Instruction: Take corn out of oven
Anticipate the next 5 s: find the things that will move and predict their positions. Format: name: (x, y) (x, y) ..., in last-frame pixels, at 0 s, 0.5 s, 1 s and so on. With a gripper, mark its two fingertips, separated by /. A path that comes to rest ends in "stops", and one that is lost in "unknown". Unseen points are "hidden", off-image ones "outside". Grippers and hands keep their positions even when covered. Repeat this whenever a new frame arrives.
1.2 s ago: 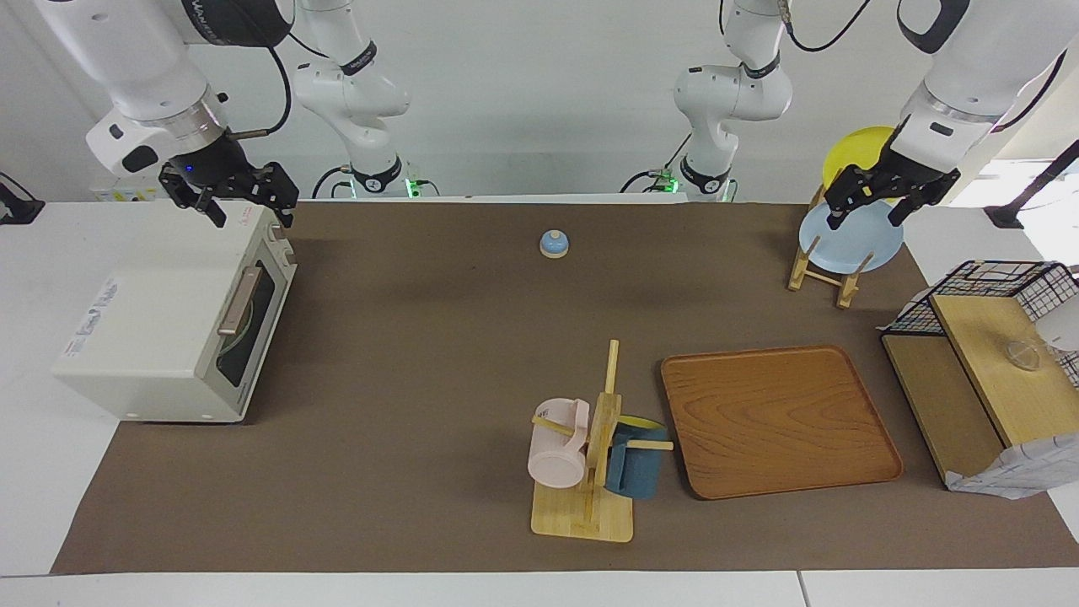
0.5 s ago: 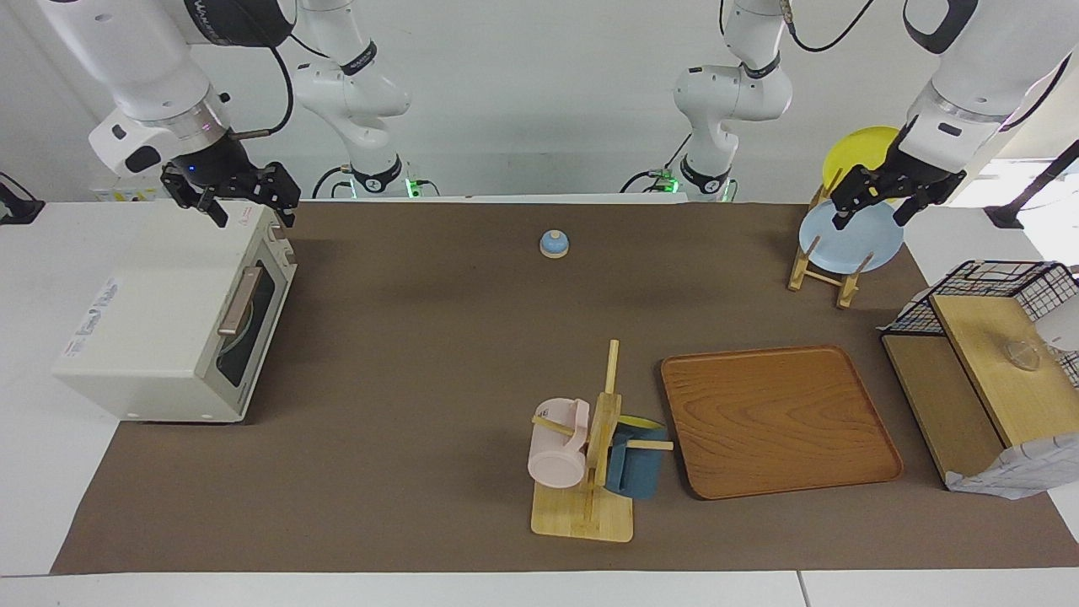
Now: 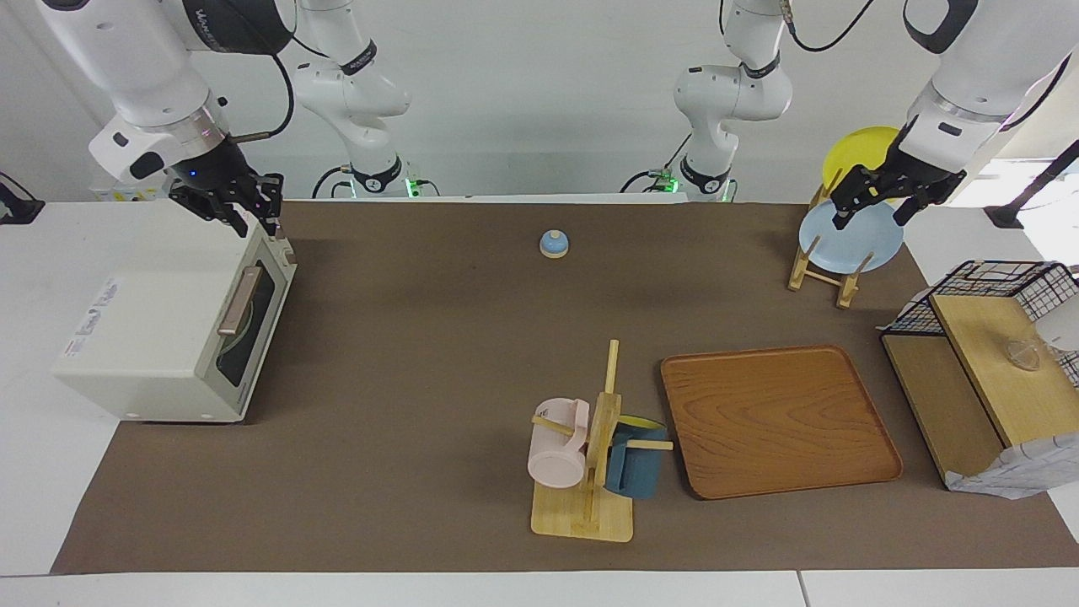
oven door with window: (248, 324) (248, 324) (248, 324) (248, 324) (264, 327) (292, 338) (305, 346) stops
yellow corn cob: hidden hidden hidden hidden (231, 320) (244, 321) (256, 323) (258, 324) (258, 324) (252, 331) (260, 336)
robot's right gripper: (243, 232)/(274, 231) (220, 263)/(221, 263) (237, 302)/(237, 302) (242, 302)/(242, 302) (271, 310)/(272, 310) (340, 356)/(340, 356) (371, 375)/(373, 375) (333, 335)/(360, 339) (287, 321)/(315, 327) (287, 335)/(308, 337) (302, 333)/(305, 333)

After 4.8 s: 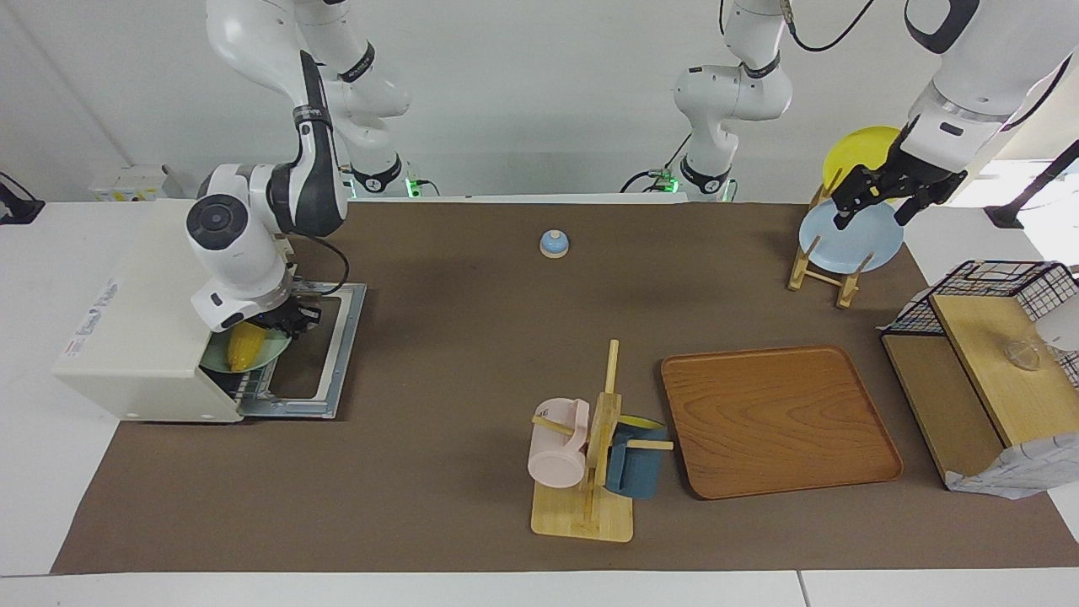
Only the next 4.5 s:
oven door with window: (305, 347) (305, 347) (305, 347) (305, 347) (305, 347) (305, 347) (305, 347) (296, 339) (263, 326) (249, 324)
green plate: (246, 334) (300, 340) (498, 331) (530, 339) (543, 342) stops
yellow corn cob: (248, 336) (279, 337) (478, 332) (526, 340) (544, 343) (540, 344) (539, 347) (636, 379) (756, 408) (804, 420)
robot's left gripper: (844, 226)/(900, 221) (844, 226)/(900, 221) (844, 226)/(900, 221) (845, 226)/(900, 221) (686, 281)/(736, 281) (549, 321)/(594, 326) (524, 341)/(554, 343) (596, 364)/(621, 363) (750, 408)/(776, 407) (794, 398)/(844, 395)
robot's right gripper: (290, 335)/(296, 336) (352, 328)/(354, 328) (544, 333)/(546, 333) (585, 339)/(598, 341) (444, 331)/(469, 335) (378, 353)/(379, 354) (356, 352)/(356, 353) (348, 347)/(348, 347) (271, 315)/(273, 315) (243, 268)/(271, 268)

